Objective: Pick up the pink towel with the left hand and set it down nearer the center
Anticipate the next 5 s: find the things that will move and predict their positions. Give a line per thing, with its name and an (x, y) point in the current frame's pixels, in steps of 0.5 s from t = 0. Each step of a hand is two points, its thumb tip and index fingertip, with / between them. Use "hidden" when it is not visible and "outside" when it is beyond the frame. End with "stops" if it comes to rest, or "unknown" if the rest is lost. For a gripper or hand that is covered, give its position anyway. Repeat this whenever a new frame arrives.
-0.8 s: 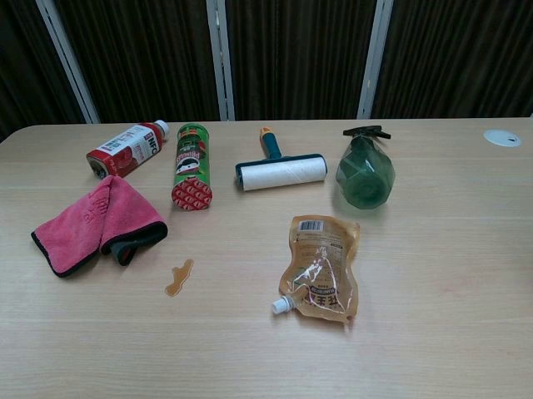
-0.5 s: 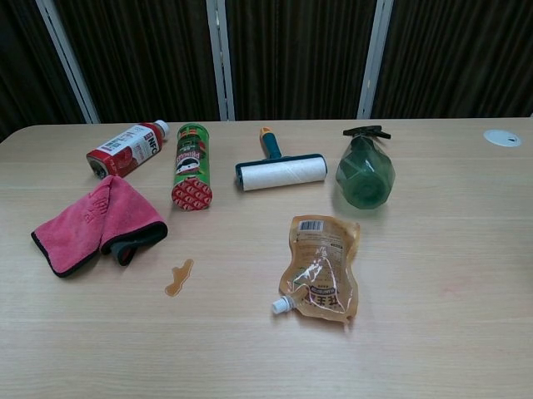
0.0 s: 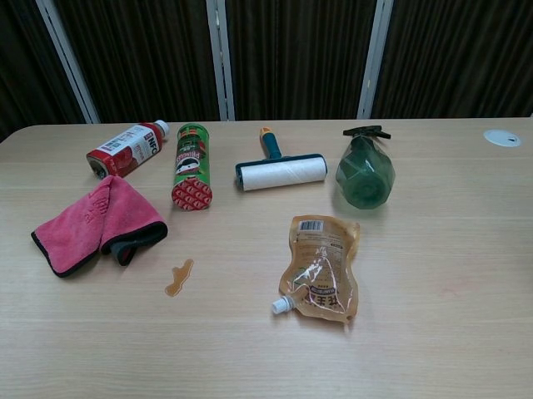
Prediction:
pink towel with black trim: (100, 225) (100, 225) (100, 228) (99, 232) (108, 233) (177, 208) (231, 265) (216, 290) (148, 261) (84, 227) (133, 192)
left robot hand: outside (0, 212)/(17, 135) (47, 234)/(73, 161) (86, 250)/(116, 189) (105, 235)/(123, 201) (164, 212)/(178, 173) (214, 268)/(230, 226) (203, 295)/(215, 258) (139, 265)/(152, 232) (76, 231)/(88, 198) (124, 198)/(132, 160)

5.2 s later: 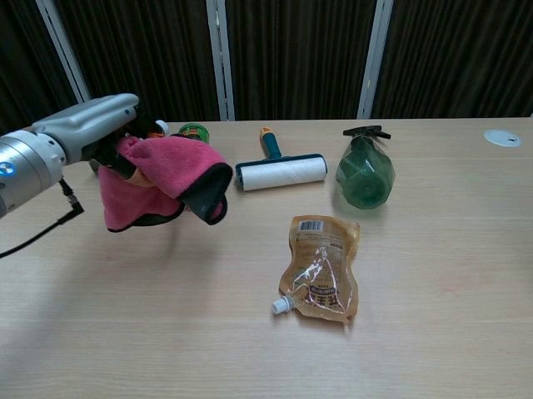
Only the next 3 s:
pink towel with black trim: (163, 178) (223, 241) (155, 232) (99, 216) (121, 195) (163, 234) (172, 267)
left robot hand: (155, 185)/(160, 145) (210, 249)/(217, 207) (148, 239)/(155, 202) (92, 221)/(99, 186) (111, 202)/(119, 163) (145, 233)/(175, 180) (127, 229)/(162, 140)

